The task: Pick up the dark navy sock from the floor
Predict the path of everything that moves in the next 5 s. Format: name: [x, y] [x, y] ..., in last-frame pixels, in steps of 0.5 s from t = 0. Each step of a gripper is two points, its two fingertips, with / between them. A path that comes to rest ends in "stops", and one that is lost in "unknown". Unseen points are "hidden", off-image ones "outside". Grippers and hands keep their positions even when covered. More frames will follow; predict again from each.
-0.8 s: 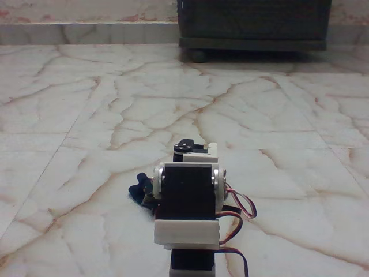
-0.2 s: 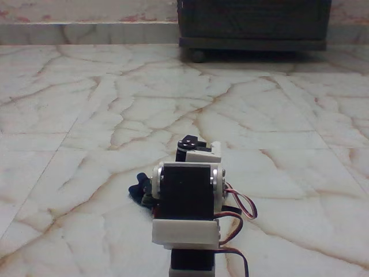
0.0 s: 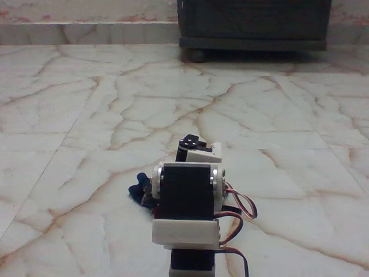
dark navy sock: [179, 193] [179, 193] [179, 193] [179, 193] [179, 193] [178, 189] [184, 174] [193, 153] [190, 152] [192, 161] [195, 160]
gripper: [207, 141]/[207, 141] [205, 148]/[205, 148] [188, 190]/[187, 185] [174, 206]/[174, 201] [171, 215]/[171, 213] [177, 206]/[177, 206] [181, 181]/[181, 181] [194, 157]/[194, 157] [195, 148]/[194, 148] [201, 136]/[200, 136] [201, 136]/[200, 136]

